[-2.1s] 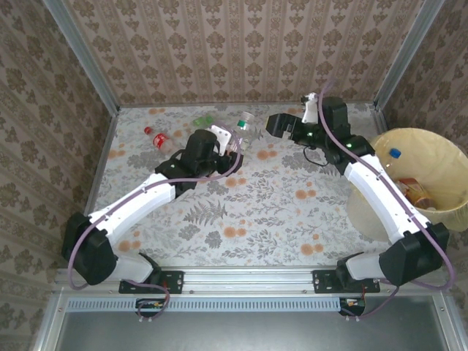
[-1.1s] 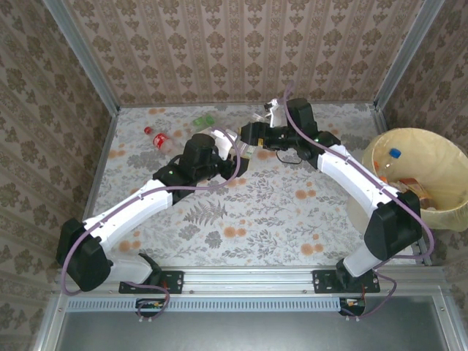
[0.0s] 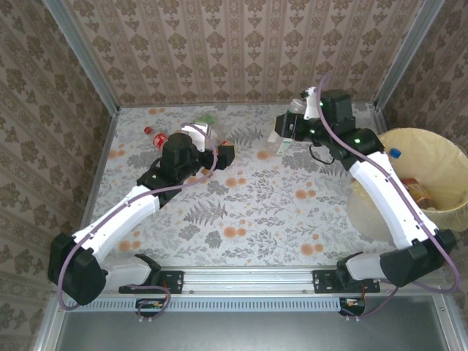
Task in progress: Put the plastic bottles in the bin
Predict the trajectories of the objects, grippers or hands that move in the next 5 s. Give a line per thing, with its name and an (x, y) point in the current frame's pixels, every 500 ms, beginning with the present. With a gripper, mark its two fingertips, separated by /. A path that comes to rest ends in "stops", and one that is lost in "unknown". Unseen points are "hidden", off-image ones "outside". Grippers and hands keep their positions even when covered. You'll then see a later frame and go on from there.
clear bottle with white cap and green-white label: (286, 128) (333, 134) (380, 139) hidden hidden hidden hidden hidden hidden (411, 161) (411, 161)
robot's left gripper: (206, 140)/(231, 146) (199, 142)/(224, 145) (200, 142)/(225, 145) (201, 142)/(225, 143) (202, 142)/(226, 142) (202, 143)/(226, 142) (192, 146)/(217, 143) (195, 160)/(219, 159) (200, 165)/(222, 168) (207, 169)/(224, 175) (215, 170)/(224, 173)
robot's right gripper: (277, 123)/(291, 124) (332, 112)/(350, 114) (390, 108)/(410, 116) (416, 138)/(439, 142) (425, 166)/(454, 163) (418, 165)/(454, 162) (407, 149)/(446, 149) (369, 123)/(406, 133) (329, 118)/(360, 123) (326, 117)/(356, 121) (321, 119)/(351, 122)

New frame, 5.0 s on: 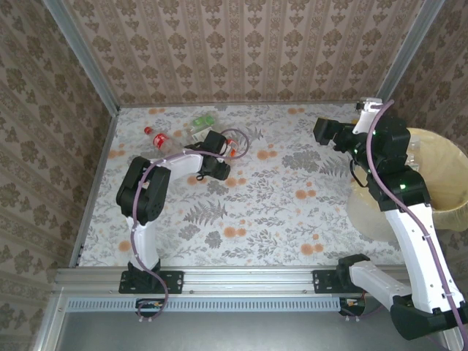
orange-label bottle: (224, 155) (227, 144) (234, 131) (239, 128) (245, 130) (252, 130) (283, 123) (320, 116) hidden hidden hidden
robot's left gripper: (215, 170)/(224, 173) (218, 163)/(227, 166) (228, 146)/(236, 149) (233, 146)/(241, 149) (241, 145)/(247, 149) (247, 148)/(253, 152) (236, 142)/(252, 152) (209, 139)/(231, 142) (203, 138)/(225, 138) stops
robot's right gripper: (321, 119)/(351, 122) (304, 122)/(333, 124) (279, 123)/(304, 125) (261, 118)/(282, 121) (248, 111)/(267, 117) (243, 112)/(253, 115) (275, 104)/(288, 106) (345, 93)/(364, 97) (402, 107)/(423, 114) (430, 134)/(454, 140) (427, 162)/(460, 166)

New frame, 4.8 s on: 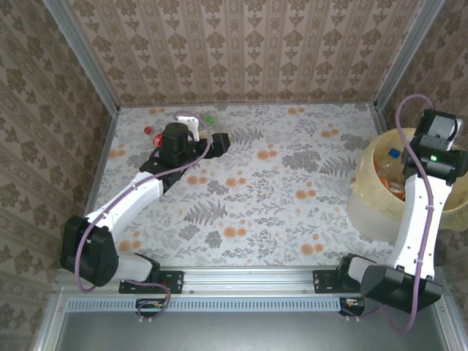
large clear bottle with white label: (208, 138) (208, 138) (208, 138) (208, 138) (213, 139) (220, 140) (224, 140) (225, 140) (227, 140) (236, 129) (253, 132)
robot's left gripper: (204, 138)/(226, 137) (204, 138)/(226, 137) (192, 138)/(216, 135) (185, 133)/(209, 129) (187, 134)/(208, 133) (204, 142)/(224, 142) (211, 148)/(232, 154) (214, 146)/(235, 153) (216, 150)/(233, 157) (221, 139)/(240, 147) (237, 139)/(255, 150)
robot's right gripper: (436, 159)/(459, 163) (426, 163)/(462, 167) (407, 144)/(447, 151) (359, 126)/(397, 133) (332, 124)/(365, 128) (332, 123)/(364, 127) (331, 123)/(363, 127) (330, 123)/(362, 127) (320, 127)/(350, 129) (297, 124)/(325, 127) (268, 125)/(291, 126)

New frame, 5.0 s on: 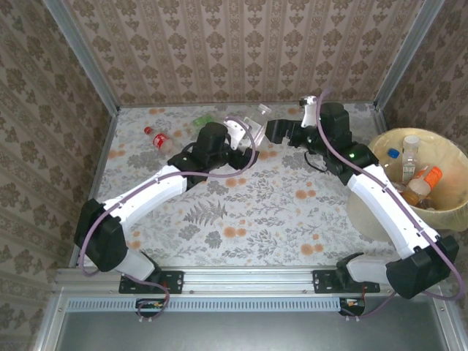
large clear bottle with white label: (253, 132) (268, 135) (283, 130) (298, 125) (342, 139) (394, 158) (406, 164) (408, 168) stops
robot's left gripper: (237, 139)/(255, 150) (250, 140)/(266, 154) (250, 139)/(267, 154) (246, 134)/(268, 152) (228, 126)/(252, 139) (231, 124)/(255, 136) (234, 126)/(258, 137) (232, 125)/(256, 136) (226, 124)/(251, 133) (193, 119)/(220, 119) (181, 115)/(206, 116)
robot's right gripper: (268, 125)/(291, 126) (260, 122)/(282, 126) (262, 121)/(274, 123) (287, 115)/(301, 117) (385, 101)/(405, 108) (416, 135)/(435, 146) (423, 161)/(459, 179) (406, 149)/(439, 168) (388, 145)/(418, 161) (372, 118)/(403, 132) (326, 123)/(353, 128)

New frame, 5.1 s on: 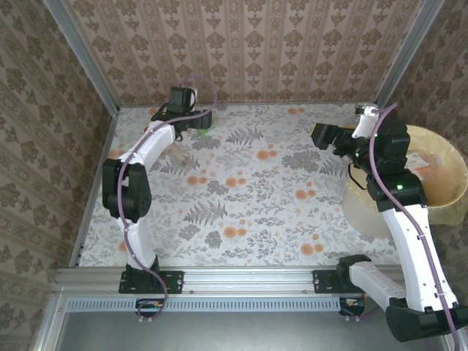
bright green-label bottle: (202, 123) (202, 123) (202, 123) (203, 122) (214, 115) (225, 108) (244, 125) (253, 128) (256, 130) (260, 132) (331, 119)
robot's left gripper: (181, 115)/(205, 117) (181, 119)/(202, 126) (186, 119)/(204, 129) (191, 127)/(203, 136) (195, 130)/(204, 136) (210, 115)/(222, 121) (239, 138)/(245, 145) (247, 141)/(248, 148) (247, 140)/(249, 147) (226, 126)/(236, 133) (185, 133)/(205, 127)
robot's right gripper: (317, 125)/(343, 128) (299, 133)/(324, 132) (302, 134)/(329, 132) (303, 137)/(330, 135) (303, 142)/(330, 139) (282, 135)/(304, 133) (261, 129)/(278, 126) (245, 125)/(256, 114) (246, 119)/(252, 111) (256, 117)/(266, 112) (329, 103)/(346, 103)

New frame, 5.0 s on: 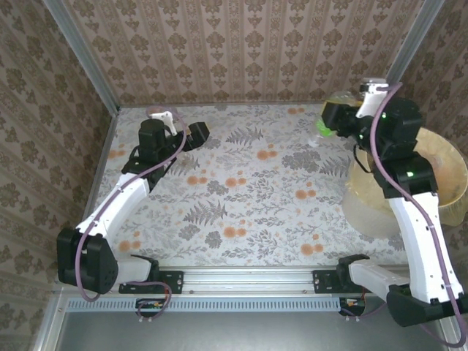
bright green-label bottle: (331, 119) (408, 143) (389, 155) (381, 156) (381, 158) (381, 158) (381, 158) (381, 158) hidden (382, 156) (382, 156)
cola bottle with red cap and label: (167, 146) (167, 146) (167, 146) (167, 146) (167, 146) (167, 146) (168, 145) (172, 143) (188, 124) (221, 98) (242, 98)
robot's left gripper: (185, 133)/(205, 127) (161, 150)/(182, 137) (154, 157)/(174, 142) (154, 166)/(174, 151) (153, 168)/(174, 153) (156, 158)/(176, 145) (167, 161)/(183, 150) (174, 160)/(184, 152) (192, 138)/(202, 134) (222, 125)/(229, 127) (244, 134)/(247, 139)
robot's right gripper: (328, 103)/(344, 103) (412, 122)/(435, 128) (384, 136)/(420, 145) (375, 130)/(409, 141) (366, 136)/(395, 148) (357, 117)/(387, 127) (335, 121)/(362, 126) (318, 125)/(345, 126) (301, 113)/(325, 118) (258, 107)/(277, 106) (235, 98)/(253, 98)

